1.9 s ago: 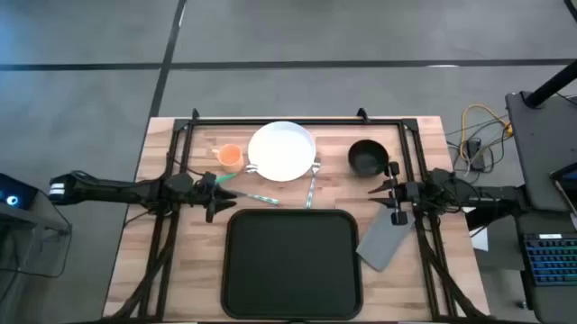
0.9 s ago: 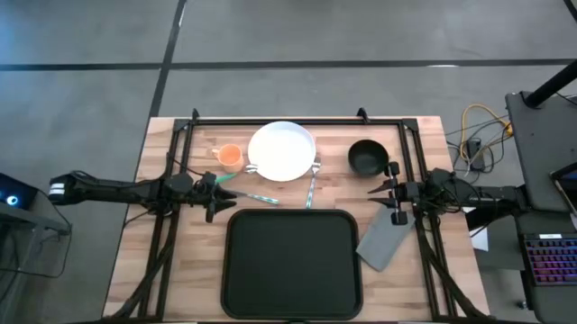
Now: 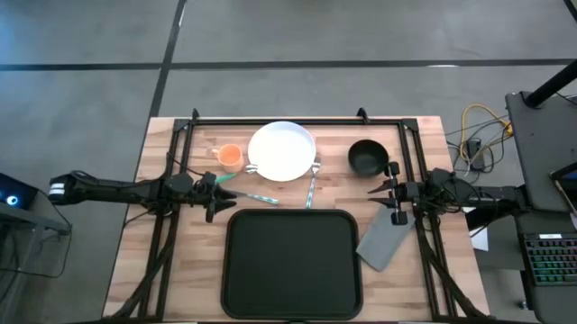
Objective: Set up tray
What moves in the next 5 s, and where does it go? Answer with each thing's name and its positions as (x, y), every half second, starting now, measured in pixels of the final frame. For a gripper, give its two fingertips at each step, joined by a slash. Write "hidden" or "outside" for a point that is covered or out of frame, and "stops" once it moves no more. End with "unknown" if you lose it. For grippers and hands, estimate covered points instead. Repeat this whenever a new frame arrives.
robot's left gripper: (237, 199)/(237, 205) (237, 199)/(237, 205) (237, 199)/(237, 205) (238, 198)/(239, 201) (239, 181)/(239, 182) (220, 145)/(219, 146) (225, 137)/(232, 140) (225, 125)/(230, 130) (226, 144)/(229, 151) (224, 153)/(226, 159) (228, 152)/(228, 152)
robot's right gripper: (368, 198)/(367, 194) (368, 197)/(367, 193) (373, 155)/(374, 155) (380, 147)/(379, 148) (388, 140)/(388, 141) (389, 140)/(388, 141) (378, 147)/(379, 148) (372, 153)/(376, 155) stops

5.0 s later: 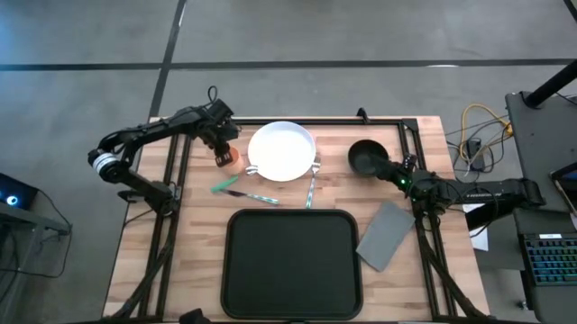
orange mug: (231, 160) (236, 153) (244, 196) (246, 217) (244, 221) stops
robot's left gripper: (228, 152)/(228, 152) (236, 147)/(236, 147) (241, 187)/(241, 187) (242, 208)/(242, 208) (240, 211)/(241, 212) (239, 207)/(244, 213) (238, 197)/(242, 206) (236, 188)/(241, 195) (239, 188)/(244, 195) stops
robot's right gripper: (369, 155)/(374, 156) (370, 155)/(374, 157) (370, 155)/(374, 157) (368, 157)/(371, 159) (364, 162)/(366, 165) (365, 158)/(367, 158) (357, 157)/(363, 154) (327, 156)/(338, 155) (309, 144)/(319, 140) (312, 147)/(320, 144) (314, 145)/(319, 143)

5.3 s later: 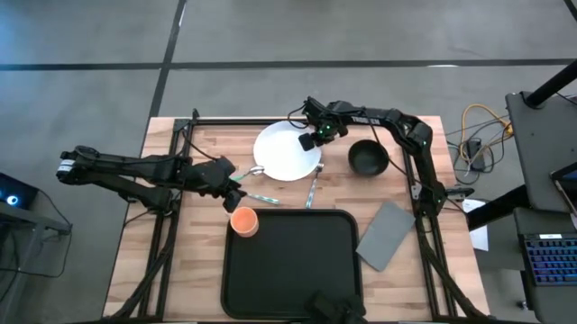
white plate: (288, 150) (291, 143) (302, 152) (312, 173) (317, 240) (301, 265) (292, 265) stops
green-handled fork: (240, 178) (248, 176) (251, 185) (253, 192) stops
robot's right gripper: (317, 144)/(317, 144) (320, 127)/(320, 127) (344, 133)/(344, 133) (342, 147)/(342, 146) (325, 207)/(325, 207) (310, 231)/(311, 231) (303, 227)/(305, 223) (342, 182)/(350, 176) (371, 150)/(381, 146) (378, 153)/(386, 148) (372, 159)/(377, 156)

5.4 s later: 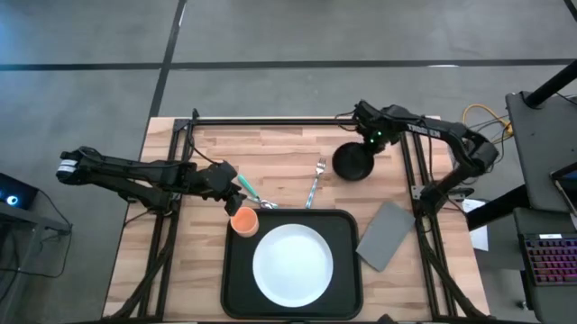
black bowl: (352, 161) (325, 196) (304, 248) (292, 262) stops
robot's left gripper: (241, 189)/(247, 196) (241, 189)/(247, 196) (241, 191)/(246, 198) (239, 194)/(243, 202) (236, 199)/(240, 206) (240, 193)/(245, 201) (240, 179)/(246, 186) stops
robot's right gripper: (365, 156)/(365, 156) (335, 186)/(335, 185) (314, 236)/(314, 236) (302, 248)/(304, 246) (304, 232)/(311, 223) (312, 185)/(322, 181) (312, 183)/(322, 180) (312, 184)/(317, 182) (315, 181)/(315, 181) (312, 178)/(316, 176) (333, 184)/(344, 179)

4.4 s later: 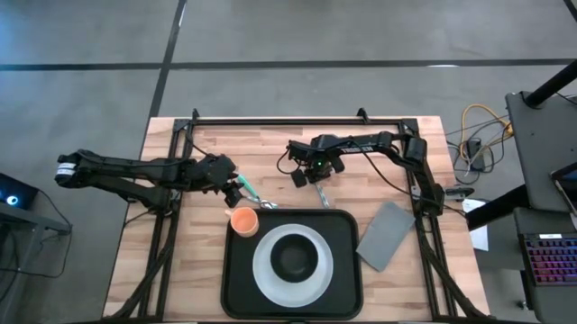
gray napkin: (385, 236) (385, 236) (385, 236) (385, 236) (385, 236) (385, 236) (385, 237) (376, 241) (361, 252) (351, 268) (345, 269)
robot's right gripper: (314, 180)/(316, 179) (324, 178)/(333, 173) (362, 214)/(370, 205) (375, 229)/(371, 218) (374, 243)/(368, 232) (370, 241)/(364, 230) (373, 242)/(370, 236) (369, 245)/(369, 245) (347, 253)/(347, 252) (339, 276)/(339, 275) (336, 277)/(330, 271)

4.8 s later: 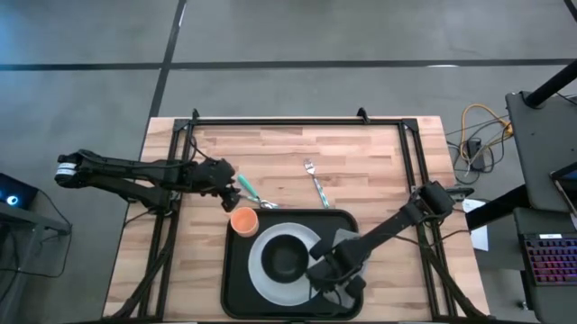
fork with patterned handle: (316, 183) (316, 183) (316, 183) (316, 183) (316, 183) (316, 183) (316, 183) (316, 183) (321, 208) (325, 232) (329, 257)
robot's right gripper: (334, 276)/(331, 272) (328, 271)/(327, 260) (337, 253)/(340, 247) (328, 253)/(329, 248) (330, 247)/(332, 241) (314, 195)/(319, 191) (314, 181)/(319, 178) (313, 185)/(318, 183) (316, 179)/(317, 179) (329, 206)/(330, 205) (327, 259)/(328, 258)

